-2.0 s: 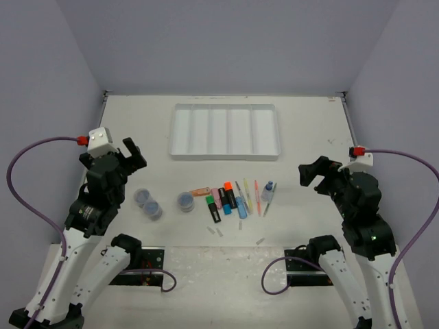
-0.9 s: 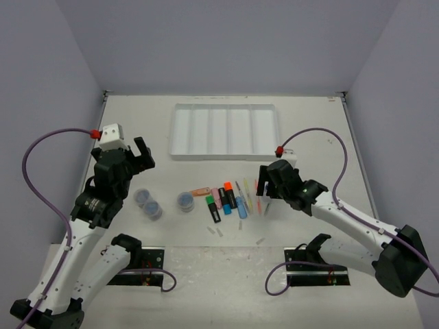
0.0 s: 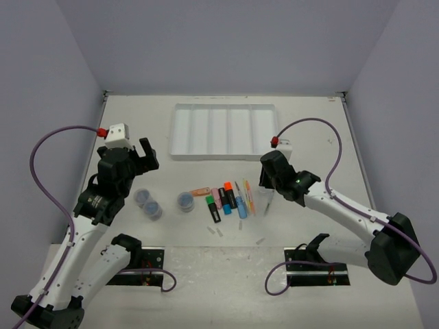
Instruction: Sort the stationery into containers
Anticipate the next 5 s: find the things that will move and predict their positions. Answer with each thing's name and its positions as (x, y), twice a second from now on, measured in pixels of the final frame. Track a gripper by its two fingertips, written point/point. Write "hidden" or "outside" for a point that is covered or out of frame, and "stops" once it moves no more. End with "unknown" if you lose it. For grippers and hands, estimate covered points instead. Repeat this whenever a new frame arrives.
clear spray bottle with blue cap: (265, 188) (266, 155) (265, 133) (264, 135) (265, 135) (265, 135) (266, 133) (266, 129) (266, 126) (268, 133) (268, 134)
robot's right gripper: (262, 177)/(269, 177) (270, 126)/(278, 127) (262, 131)/(269, 131) (257, 116)/(279, 116) (273, 118)/(297, 121) (267, 140)/(275, 141) (263, 136)/(274, 138) (265, 128)/(272, 128) (266, 128)/(273, 128) (266, 128)/(273, 128) (259, 121)/(277, 121)

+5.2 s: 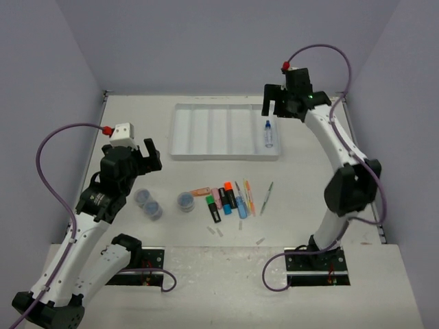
thin green pen: (267, 199) (267, 199) (267, 199) (264, 198) (286, 173) (323, 176) (330, 186) (326, 188) (319, 185) (283, 181) (233, 182)
clear pen cap: (260, 241) (260, 241) (260, 241) (260, 241) (260, 241) (260, 241) hidden hidden hidden hidden (228, 148)
robot's left gripper: (131, 156)/(158, 152) (126, 157)/(153, 152) (126, 157)/(153, 152) (125, 159)/(152, 153) (186, 155)/(212, 158) (242, 206)/(254, 216) (259, 232)/(267, 240) (258, 239)/(264, 246) (262, 240)/(263, 240) (224, 143)/(224, 143) (227, 147)/(228, 147)
robot's right gripper: (263, 114)/(286, 116) (255, 173)/(273, 176) (263, 192)/(270, 193) (264, 195)/(265, 195) (283, 171)/(284, 171) (333, 178)/(333, 178) (331, 182)/(332, 182) (327, 183)/(327, 184) (325, 183)/(326, 183) (278, 179)/(279, 179) (233, 181)/(233, 181)

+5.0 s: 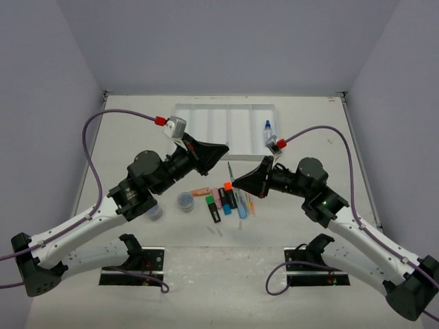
thin green pen: (233, 182) (231, 177) (231, 176) (233, 175) (233, 176) (234, 176) (234, 173) (233, 168) (231, 163) (228, 157) (229, 162)
clear pen cap: (228, 148) (229, 147) (229, 147) (230, 146) (230, 147) (230, 146) (230, 146) (230, 146) (230, 141) (230, 137) (230, 142)
robot's left gripper: (227, 146)/(227, 146) (228, 145)/(228, 146) (227, 144)/(227, 144) (230, 145)/(230, 145) (230, 146)/(230, 146) (229, 144)/(229, 144) (231, 147)/(232, 147) (230, 143)/(230, 143) (232, 147)/(233, 148) (232, 150)/(233, 150) (223, 136)/(234, 147)
robot's right gripper: (233, 181)/(233, 181) (231, 175)/(231, 174) (232, 175)/(232, 174) (232, 174)/(232, 174) (232, 175)/(233, 174) (234, 174)/(234, 174) (234, 170)/(234, 169) (233, 162)/(233, 162) (229, 156)/(229, 156) (220, 160)/(221, 159) (223, 165)/(224, 164)

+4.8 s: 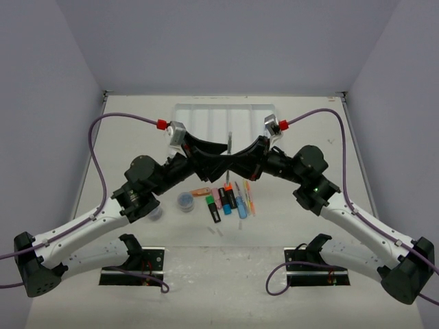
thin green pen: (228, 158) (230, 166) (230, 167) (226, 159) (222, 157) (225, 152) (246, 121) (249, 120) (245, 127) (240, 133) (235, 133)
clear pen cap: (230, 138) (230, 147) hidden hidden hidden hidden (252, 97) hidden hidden (239, 123) (234, 123)
robot's left gripper: (229, 146)/(237, 156) (220, 131)/(230, 139) (236, 139)/(238, 141) (232, 133)/(232, 133) (223, 124)/(224, 124) (211, 123)/(234, 130) (168, 132)/(196, 133) (169, 162)/(197, 165) (148, 170)/(176, 171) (153, 173)/(181, 177) (150, 172)/(178, 175)
robot's right gripper: (221, 162)/(221, 161) (223, 168)/(223, 167) (223, 169)/(223, 168) (220, 158)/(221, 157) (213, 152)/(213, 151) (219, 154)/(220, 153) (237, 129)/(238, 129) (248, 116)/(249, 116) (246, 128)/(247, 128) (240, 126)/(247, 126) (242, 132)/(251, 131)

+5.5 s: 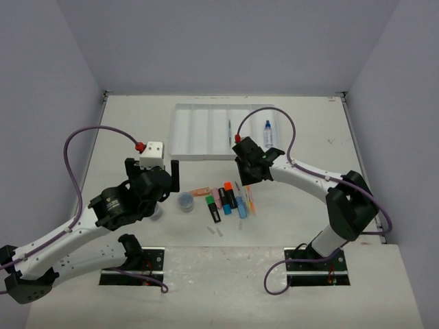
thin orange pen: (250, 197) (250, 197) (253, 198) (254, 198) (257, 198) (269, 186) (278, 177) (278, 177) (277, 178) stops
robot's left gripper: (145, 170)/(174, 172) (148, 172)/(177, 174) (148, 172)/(176, 174) (148, 172)/(176, 174) (150, 172)/(178, 172) (173, 177)/(199, 175) (186, 202)/(211, 198) (195, 224)/(213, 220) (205, 227)/(211, 224) (206, 226)/(213, 224) (204, 229)/(210, 227)
robot's right gripper: (244, 182)/(249, 181) (248, 190)/(251, 189) (251, 195)/(254, 194) (251, 196)/(253, 195) (256, 197)/(256, 197) (271, 175)/(272, 175) (278, 174)/(279, 174) (278, 174)/(279, 174) (278, 175)/(279, 175) (275, 176)/(276, 176) (274, 176)/(275, 176)

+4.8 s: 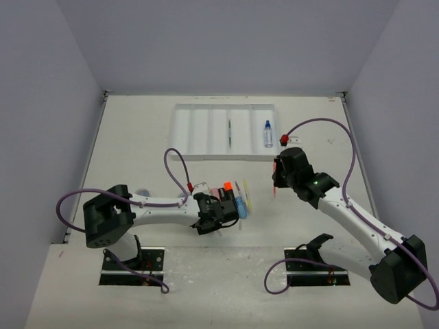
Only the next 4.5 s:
thin orange pen: (274, 179) (273, 179) (267, 181) (236, 186) (210, 187) (200, 181) (201, 179) (201, 177) (201, 175) (202, 173)
clear pen cap: hidden hidden hidden (186, 146) (191, 142) (196, 146) stops
robot's left gripper: (205, 228)/(211, 226) (205, 229)/(207, 229) (195, 203)/(196, 202) (184, 138)/(185, 137) (192, 136)/(192, 136) (196, 142)/(197, 143) (196, 141)/(196, 141) (196, 144)/(197, 144) stops
robot's right gripper: (274, 176)/(275, 176) (274, 176)/(275, 176) (269, 176)/(270, 176) (234, 184)/(235, 184) (201, 187)/(201, 186) (199, 178)/(200, 177) (199, 178)/(200, 177) (201, 176)/(201, 176) (201, 175)/(202, 174) (201, 172)/(201, 172)

